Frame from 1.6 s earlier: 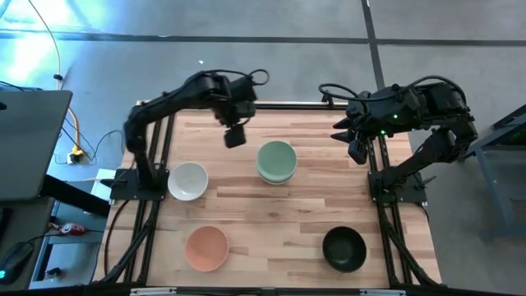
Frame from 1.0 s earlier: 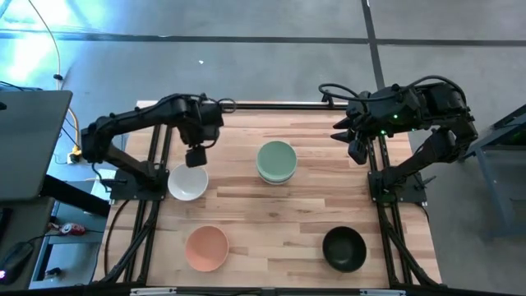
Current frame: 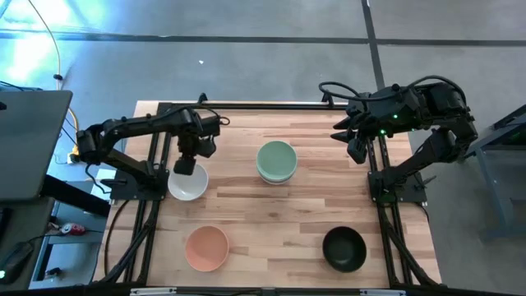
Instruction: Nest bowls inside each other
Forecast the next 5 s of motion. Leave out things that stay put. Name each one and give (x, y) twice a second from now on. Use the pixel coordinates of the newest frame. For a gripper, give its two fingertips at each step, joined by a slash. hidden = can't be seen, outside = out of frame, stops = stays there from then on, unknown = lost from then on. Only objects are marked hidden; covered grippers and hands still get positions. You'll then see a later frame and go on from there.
white bowl: (188, 182) (188, 182) (188, 182) (191, 180) (196, 175) (219, 158) (248, 156) (263, 154) (273, 152) (277, 157) (275, 161)
robot's left gripper: (193, 157)/(190, 166) (198, 158)/(195, 166) (198, 161)/(196, 169) (197, 163)/(197, 164) (199, 159)/(199, 159) (218, 141)/(218, 141) (247, 140)/(247, 140) (261, 136)/(261, 136) (270, 137)/(270, 137) (271, 139)/(271, 139) (268, 147)/(268, 147)

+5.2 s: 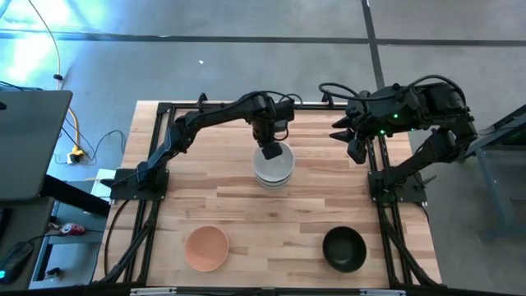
robot's left gripper: (266, 145)/(266, 145) (265, 147)/(265, 147) (267, 150)/(267, 151) (266, 146)/(269, 156) (261, 135)/(264, 145) (259, 144)/(258, 156) (234, 161)/(232, 174) (214, 168)/(211, 180) stops
robot's right gripper: (331, 135)/(333, 128) (331, 135)/(333, 128) (331, 136)/(333, 128) (331, 136)/(333, 128) (332, 137)/(334, 129) (332, 158)/(333, 150) (346, 198)/(348, 191) (353, 222)/(355, 216) (357, 233)/(360, 227) stops

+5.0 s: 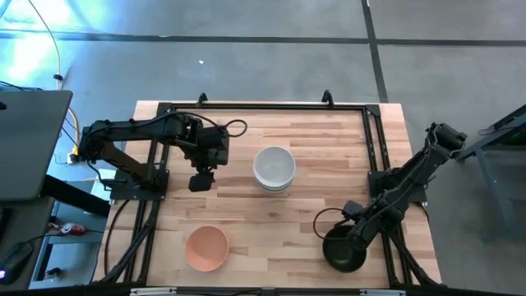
black bowl: (344, 249) (344, 249) (344, 249) (335, 240) (325, 231) (316, 222) (306, 192) (296, 161) (287, 158) (281, 157) (276, 158)
robot's left gripper: (217, 169)/(215, 182) (217, 170)/(216, 182) (217, 170)/(216, 182) (217, 170)/(216, 182) (216, 168)/(215, 180) (211, 162)/(209, 175) stops
robot's right gripper: (356, 234)/(360, 229) (353, 238)/(357, 232) (355, 238)/(359, 233) (354, 237)/(354, 237) (345, 239)/(346, 239) (334, 214)/(334, 214) (324, 173)/(324, 173) (315, 158)/(315, 158) (306, 156)/(306, 156) (297, 153)/(297, 153) (293, 152)/(293, 152)

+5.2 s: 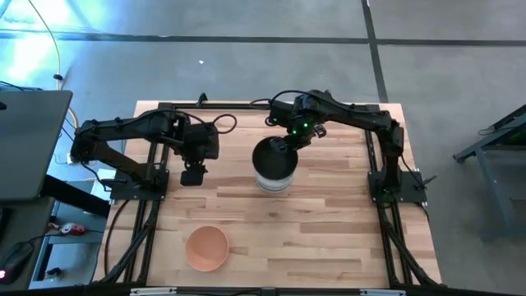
black bowl: (275, 158) (278, 163) (276, 165) (277, 167) (275, 169) stops
robot's left gripper: (209, 159)/(208, 172) (210, 159)/(208, 172) (212, 158)/(211, 171) (212, 158)/(211, 171) (212, 158)/(210, 171) (212, 158)/(211, 172) (211, 159)/(210, 172) (196, 182)/(193, 194) (206, 199)/(202, 212) (207, 209)/(205, 222) (212, 215)/(211, 228)
robot's right gripper: (293, 151)/(293, 151) (296, 152)/(296, 152) (295, 157)/(295, 157) (293, 156)/(293, 156) (290, 160)/(290, 160) (287, 164)/(290, 162) (282, 163)/(289, 159) (284, 156)/(290, 150) (282, 152)/(286, 144) (293, 142)/(297, 133) (307, 129)/(312, 120)

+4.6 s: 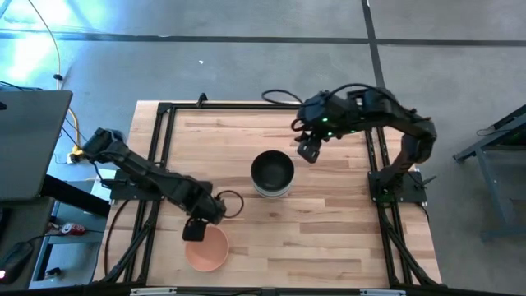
pink bowl: (206, 248) (206, 248) (206, 248) (207, 247) (212, 242) (216, 238) (229, 212) (230, 186) (237, 170) (252, 169) (264, 165)
robot's left gripper: (207, 211)/(204, 224) (214, 215)/(213, 229) (216, 223)/(214, 236) (218, 225)/(217, 232) (219, 227)/(218, 227) (217, 216)/(217, 217) (224, 191)/(224, 191) (225, 165)/(225, 165) (229, 151)/(229, 151) (247, 149)/(247, 149) (259, 145)/(259, 145)
robot's right gripper: (296, 140)/(300, 130) (310, 127)/(315, 118) (327, 123)/(330, 112) (333, 121)/(335, 111) (337, 120)/(339, 109) (339, 121)/(341, 111) (347, 115)/(349, 105) (350, 114)/(352, 103) (350, 114)/(352, 103) (351, 116)/(353, 105) (352, 119)/(354, 108)

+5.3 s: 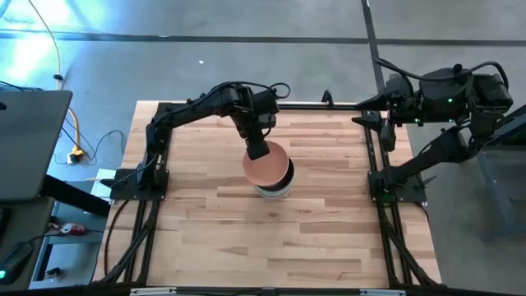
robot's left gripper: (259, 144)/(259, 144) (262, 145)/(262, 145) (265, 151)/(265, 151) (266, 149)/(266, 149) (267, 153)/(267, 153) (267, 150)/(268, 154) (263, 146)/(266, 155) (260, 138)/(261, 149) (245, 123)/(244, 136) (222, 115)/(221, 129) (204, 116)/(202, 131)
robot's right gripper: (352, 119)/(354, 108) (352, 118)/(355, 107) (352, 118)/(355, 107) (352, 118)/(355, 107) (352, 118)/(355, 107) (352, 119)/(355, 108) (353, 120)/(356, 108) (350, 137)/(353, 127) (347, 138)/(349, 128) (352, 132)/(353, 121) (354, 127)/(354, 115)

